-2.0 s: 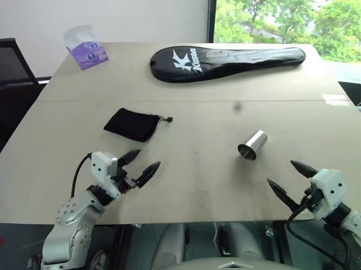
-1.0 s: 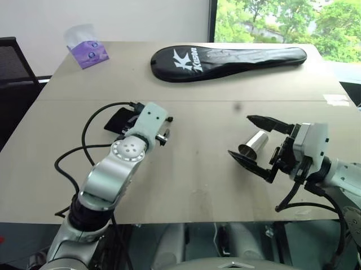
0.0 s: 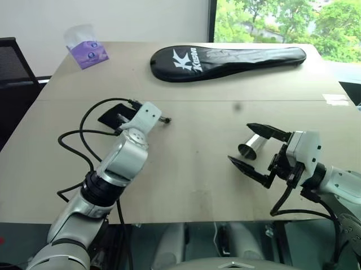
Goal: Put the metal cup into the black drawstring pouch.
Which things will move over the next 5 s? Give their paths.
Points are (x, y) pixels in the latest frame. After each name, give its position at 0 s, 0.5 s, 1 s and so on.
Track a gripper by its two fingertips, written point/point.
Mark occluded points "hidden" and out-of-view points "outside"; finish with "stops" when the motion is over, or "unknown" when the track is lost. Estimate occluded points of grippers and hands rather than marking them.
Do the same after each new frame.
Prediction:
black drawstring pouch: (127, 120) (145, 119) (161, 125) (166, 126) (172, 128) (174, 131) (174, 133) (172, 132) (168, 127) (162, 128) (169, 130)
metal cup: (253, 145) (253, 145) (250, 145) (235, 144) (220, 143) (205, 143) (195, 148) (182, 141) (173, 134) (169, 136) (177, 136)
left gripper: (139, 122)/(147, 127) (154, 124)/(157, 126) (167, 129)/(169, 131) (171, 128)/(173, 131) (175, 128)/(176, 131) (180, 131)/(181, 134) (184, 135)/(184, 137) (185, 136)/(185, 139) (187, 132)/(187, 134) (181, 136)/(182, 138) (177, 129)/(177, 132)
right gripper: (228, 156)/(246, 124) (236, 152)/(257, 127) (243, 152)/(263, 131) (234, 148)/(247, 133) (225, 144)/(230, 134) (213, 143)/(215, 135) (203, 148)/(205, 141) (189, 142)/(191, 137) (178, 136)/(181, 130) (172, 136)/(175, 129) (189, 132)/(204, 118)

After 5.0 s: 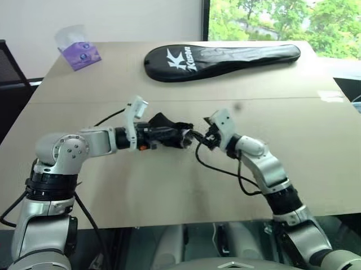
black drawstring pouch: (169, 130) (163, 129) (163, 129) (162, 129) (161, 128) (159, 128) (156, 130) (154, 131) (153, 133) (151, 135) (180, 129)
metal cup: (177, 136) (169, 136) (169, 135) (167, 135) (165, 134) (163, 134) (160, 134) (157, 132) (154, 133) (153, 135) hidden
left gripper: (177, 129)/(177, 132) (167, 124)/(168, 127) (168, 124)/(168, 126) (168, 123)/(168, 125) (168, 122)/(169, 124) (169, 125)/(169, 128) (175, 133)/(175, 136) (156, 126)/(156, 128) (143, 125)/(144, 127) (142, 127)/(143, 130) (171, 101)/(179, 107)
right gripper: (189, 132)/(204, 118) (190, 141)/(202, 124) (184, 140)/(194, 124) (181, 143)/(188, 129) (177, 141)/(181, 130) (174, 134)/(178, 130) (165, 136)/(168, 130) (181, 141)/(189, 129) (173, 141)/(181, 125) (182, 123)/(184, 118) (209, 91)/(211, 88)

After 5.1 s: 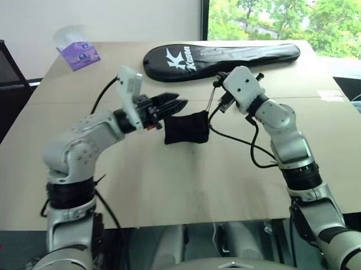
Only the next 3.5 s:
black drawstring pouch: (187, 128) (189, 128) (191, 130) (191, 130) (191, 130) (192, 130) stops
left gripper: (179, 94)/(188, 101) (210, 87)/(219, 94) (218, 86)/(224, 93) (218, 90)/(223, 96) (218, 93)/(224, 101) (218, 102)/(220, 106) (204, 115)/(209, 120) (183, 120)/(196, 131)
right gripper: (215, 84)/(217, 80) (214, 87)/(217, 83) (218, 86)/(220, 82) (218, 86)/(219, 82) (217, 86)/(218, 82) (231, 82)/(233, 79) (255, 93)/(260, 88) (258, 133)/(271, 122)

